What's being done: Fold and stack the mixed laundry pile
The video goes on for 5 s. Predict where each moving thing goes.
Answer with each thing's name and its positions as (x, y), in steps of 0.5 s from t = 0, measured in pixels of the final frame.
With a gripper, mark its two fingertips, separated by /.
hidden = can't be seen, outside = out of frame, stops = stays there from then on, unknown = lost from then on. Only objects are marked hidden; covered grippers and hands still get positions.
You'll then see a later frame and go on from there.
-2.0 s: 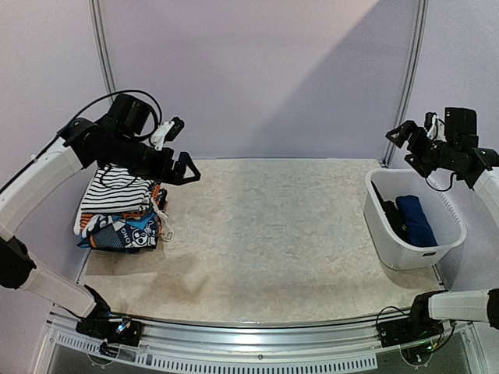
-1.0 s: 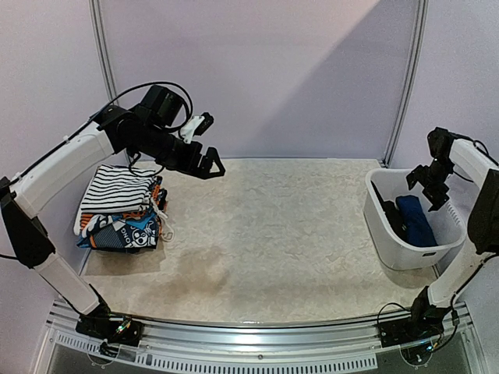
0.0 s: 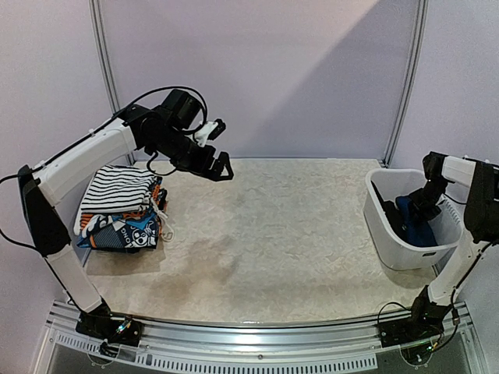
navy blue t-shirt: (416, 222) (416, 221) (416, 198) (407, 139) (370, 83) (318, 75) (305, 90) (306, 87) (306, 85) (300, 101) (292, 125)
robot's left gripper: (206, 171)/(233, 177) (204, 175)/(230, 182) (198, 173)/(225, 179) (201, 168)/(226, 172) (230, 164)/(251, 166) (263, 145)/(279, 141) (281, 128)/(297, 126) (288, 142)/(302, 140) (298, 160)/(310, 156) (314, 146)/(316, 141) (260, 148)/(260, 148)
robot's right gripper: (413, 217)/(418, 224) (416, 220)/(416, 220) (426, 182)/(426, 182) (429, 103)/(429, 103) (378, 35)/(378, 35) (329, 20)/(329, 20) (316, 16)/(316, 16) (314, 13)/(314, 13) (316, 5)/(316, 5) (298, 9)/(298, 9) (314, 50)/(314, 50)

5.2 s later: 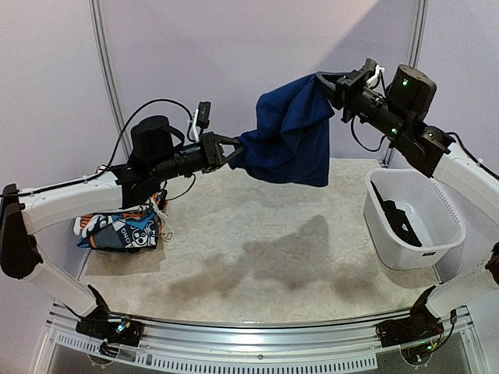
navy blue t-shirt: (288, 136) (276, 178) (239, 237) (235, 243) (235, 244) (235, 245) (235, 239) (232, 219) (230, 199) (249, 166) (250, 132)
robot's left gripper: (245, 144)/(245, 144) (226, 143)/(226, 143) (214, 209)/(214, 209) (213, 215)/(214, 215) (213, 217)/(214, 217) (212, 220)/(212, 220) (211, 221)/(212, 221) (201, 213)/(201, 213) (162, 142)/(163, 142) (140, 102)/(140, 102) (104, 34)/(104, 34)
robot's right gripper: (318, 75)/(318, 75) (327, 119)/(329, 121) (313, 205)/(332, 214) (253, 219)/(266, 217) (239, 236)/(250, 232) (245, 245)/(254, 241) (252, 251)/(253, 250) (258, 236)/(258, 236) (300, 116)/(301, 116) (352, 74)/(352, 74) (408, 30)/(408, 31)

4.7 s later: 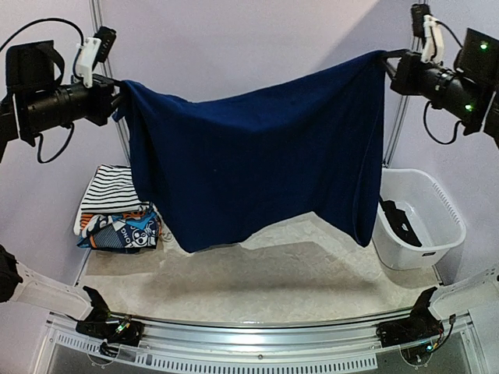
navy blue t-shirt: (258, 153) (246, 123) (269, 157) (254, 234) (250, 233) (250, 233) (250, 233) (254, 235) (262, 237) stops
robot's left gripper: (132, 88)/(132, 88) (90, 6)/(90, 6) (182, 28)/(182, 28) (199, 155)/(222, 162) (202, 170)/(227, 176) (200, 212)/(225, 217) (203, 211)/(228, 213) (221, 218)/(245, 221) (239, 226)/(261, 234) (213, 201)/(241, 213) (195, 222)/(221, 237)
robot's right gripper: (378, 56)/(378, 56) (419, 18)/(419, 18) (391, 29)/(391, 29) (323, 153)/(344, 153) (309, 151)/(328, 154) (276, 171)/(287, 174) (287, 183)/(295, 187) (303, 188)/(308, 192) (323, 196)/(329, 200) (314, 182)/(326, 189) (337, 183)/(355, 190)

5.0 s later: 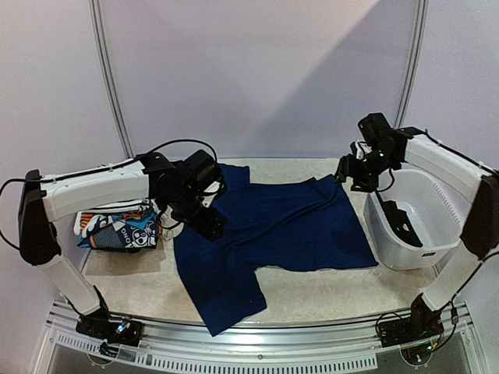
robot's left gripper: (195, 221)/(221, 236) (202, 233)/(226, 249) (192, 270)/(208, 291) (203, 302)/(211, 326) (208, 316)/(213, 336) (216, 325)/(217, 330) (210, 322)/(210, 322) (200, 298)/(200, 299) (166, 287)/(166, 287) (167, 290)/(167, 290) (173, 292)/(173, 292)
robot's right gripper: (334, 181)/(352, 188) (401, 219)/(418, 230) (379, 237)/(393, 244) (347, 238)/(362, 240) (341, 239)/(357, 242) (339, 242)/(355, 244) (343, 245)/(360, 247) (352, 267)/(369, 271) (346, 265)/(363, 271) (356, 273)/(369, 282) (356, 273)/(365, 281)

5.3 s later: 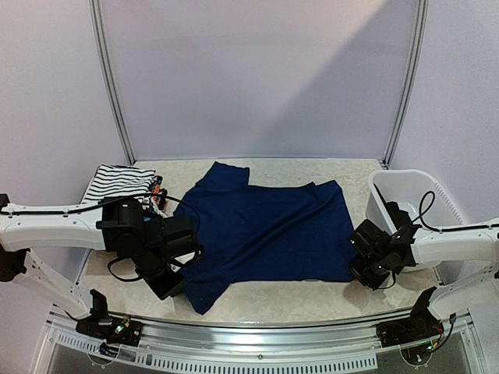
navy blue t-shirt: (262, 236) (265, 238) (269, 243) (270, 238) (270, 232) (270, 229) stops
white laundry basket: (416, 220) (416, 218) (415, 216) (411, 210) (407, 203) (401, 194) (398, 191) stops
black garment: (400, 221) (400, 219) (398, 217) (395, 211) (391, 204) (386, 195) (384, 192) stops
robot's left gripper: (173, 291)/(174, 291) (180, 281)/(180, 281) (181, 280)/(182, 280) (190, 247)/(190, 247) (194, 219)/(194, 219) (199, 205)/(199, 205) (197, 203)/(198, 203) (193, 203)/(193, 203) (186, 209)/(186, 209) (190, 205)/(199, 210) (176, 200)/(206, 207)
robot's right gripper: (358, 275)/(359, 276) (368, 274)/(369, 274) (377, 282)/(378, 282) (370, 266)/(370, 266) (365, 247)/(365, 247) (365, 237)/(365, 237) (363, 237)/(363, 237) (364, 242)/(364, 242) (362, 242)/(362, 242) (355, 231)/(365, 245) (347, 227)/(365, 247)

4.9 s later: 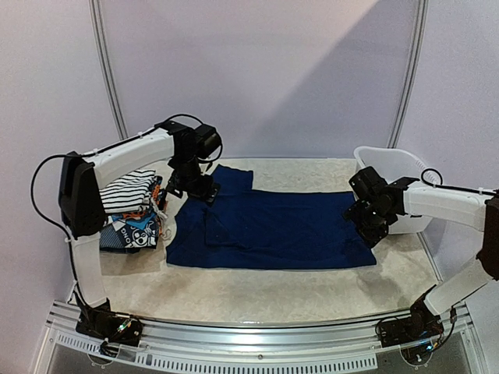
navy blue t-shirt: (270, 227) (270, 227) (270, 227) (270, 227) (270, 227) (270, 227) (270, 227) (270, 227) (270, 227) (270, 227) (281, 230)
white laundry basket: (396, 189) (398, 192) (398, 192) (396, 191) (393, 187) (386, 174) (382, 165) stops
black garment: (382, 191) (384, 193) (384, 193) (384, 192) (382, 187) (376, 172) (371, 163) stops
robot's left gripper: (181, 196)/(210, 205) (177, 216)/(206, 220) (184, 216)/(211, 218) (193, 212)/(218, 215) (191, 215)/(217, 218) (186, 213)/(212, 218) (157, 202)/(190, 207) (162, 245)/(187, 249) (167, 256)/(190, 257) (164, 261)/(185, 260) (167, 270)/(186, 266)
robot's right gripper: (349, 221)/(365, 241) (339, 248)/(360, 267) (355, 242)/(378, 255) (404, 235)/(419, 244) (404, 222)/(414, 227) (397, 190)/(406, 195) (397, 203)/(407, 208) (372, 255)/(385, 265) (367, 260)/(378, 271) (373, 258)/(373, 258) (388, 263)/(389, 263)

